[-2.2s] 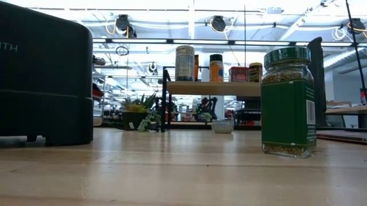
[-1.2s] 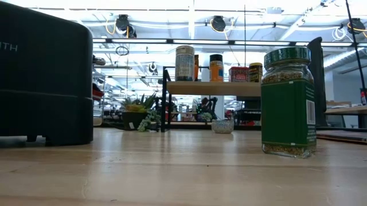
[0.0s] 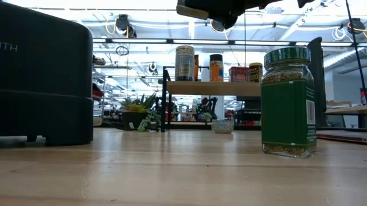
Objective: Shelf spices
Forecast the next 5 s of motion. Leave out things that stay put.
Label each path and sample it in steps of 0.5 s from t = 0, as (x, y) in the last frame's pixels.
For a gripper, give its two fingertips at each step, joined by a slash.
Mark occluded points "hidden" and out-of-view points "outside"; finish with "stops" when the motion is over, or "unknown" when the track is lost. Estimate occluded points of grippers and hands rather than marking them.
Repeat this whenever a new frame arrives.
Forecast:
green black pepper tin: (194, 0) (192, 0) (189, 7) (189, 6) (189, 6) (188, 7) (190, 8) (195, 5) (199, 6) (204, 8) (209, 21)
robot's left gripper: outside outside (194, 0)/outside (199, 10)/outside (198, 3)/outside (196, 1)/outside (196, 1)/outside outside outside (204, 2)/outside (211, 20)/(212, 17)
robot's right gripper: (188, 3)/(188, 9) (186, 6)/(186, 11) (181, 15)/(181, 20) (181, 16)/(181, 21) (181, 15)/(181, 21) (181, 15)/(181, 21) (182, 18)/(182, 24) (195, 14)/(196, 23) (206, 31)/(209, 38) (225, 14)/(228, 19) outside/(235, 2)

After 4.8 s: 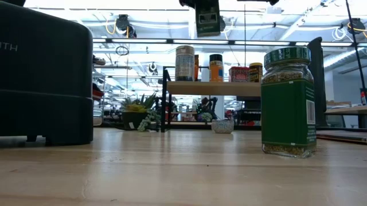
green black pepper tin: (208, 18) (211, 25) (212, 28) (211, 30) (211, 32) (211, 33) (215, 40) (223, 51) (229, 57) (236, 60) (244, 65)
robot's left gripper: (208, 12)/(209, 8) (213, 21)/(213, 19) (213, 21)/(214, 19) (211, 24)/(211, 22) (211, 24)/(211, 22) (211, 25)/(212, 23) (211, 25)/(213, 23) (215, 21)/(216, 19) (214, 21)/(214, 18) (221, 9)/(219, 4) outside
robot's right gripper: outside/(237, 0) (232, 5)/(231, 10) (219, 16)/(218, 23) (214, 21)/(214, 24) (214, 22)/(214, 25) (214, 25)/(215, 28) (218, 32)/(219, 34) (225, 43)/(226, 44) (230, 48)/(231, 49) (238, 52)/(238, 54) (245, 55)/(245, 57)

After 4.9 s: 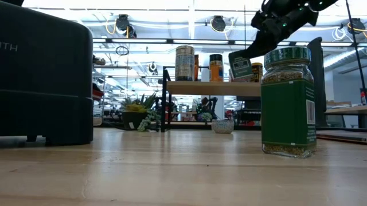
green black pepper tin: (241, 65) (256, 69) (263, 70) (270, 71) hidden hidden hidden hidden hidden hidden hidden
robot's left gripper: outside outside outside outside outside outside outside outside outside outside (236, 15)/(232, 6)
robot's right gripper: (242, 56)/(242, 58) (258, 61)/(258, 63) (266, 64)/(266, 66) (275, 67)/(276, 69) (281, 68)/(282, 71) (281, 59)/(283, 63) (286, 46)/(288, 49) (302, 39)/(301, 45) (309, 23)/(304, 34) (305, 22)/(297, 37) (297, 38)/(289, 53)

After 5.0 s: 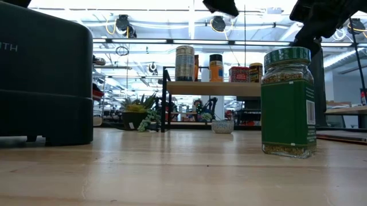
robot's left gripper: (236, 15)/(232, 6) (264, 34)/(266, 26) (270, 61)/(279, 58) (278, 82)/(289, 82) (279, 85)/(289, 84) (266, 57)/(271, 53) (267, 47)/(269, 34) (280, 54)/(285, 33) (283, 69)/(292, 56) (288, 78)/(294, 70) (289, 77)/(293, 71)
robot's right gripper: (297, 38)/(289, 53) (297, 40)/(289, 55) (288, 58)/(289, 69) (283, 71)/(288, 80) (279, 75)/(286, 82) (280, 69)/(282, 77) (280, 61)/(280, 71) (281, 59)/(282, 69) (287, 54)/(285, 66) (282, 43)/(277, 57) (281, 46)/(277, 60)

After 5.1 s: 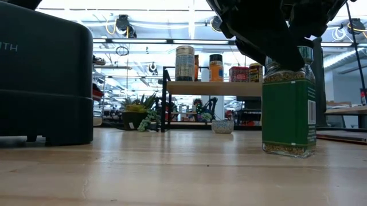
glass herb jar with green label and lid: (289, 102) (284, 102) (278, 80) (263, 50) (238, 20) (225, 18) (225, 25) (235, 17) (239, 12) (241, 8) (244, 4)
robot's left gripper: (289, 77)/(293, 71) (285, 77)/(289, 70) (278, 61)/(282, 53) (265, 39)/(267, 30) (238, 6)/outside (221, 7)/outside (219, 16)/(228, 8) (226, 9)/outside (231, 3)/outside (231, 2)/outside outside
robot's right gripper: (281, 48)/(277, 62) (280, 51)/(276, 64) (282, 53)/(278, 65) (282, 53)/(278, 65) (280, 52)/(276, 64) (267, 30)/(262, 42) (236, 29)/(239, 31) (234, 28)/(248, 25) (238, 25)/(253, 21) (238, 23)/(251, 18) (241, 14)/(252, 10)

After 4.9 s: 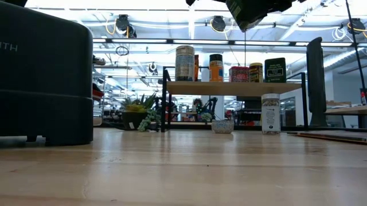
glass herb jar with green label and lid: (242, 5) (251, 0) hidden hidden hidden hidden hidden hidden hidden hidden hidden
robot's left gripper: (232, 1)/outside outside outside outside outside outside outside outside outside stops
robot's right gripper: (240, 17)/(251, 13) outside outside outside outside outside outside outside outside outside outside

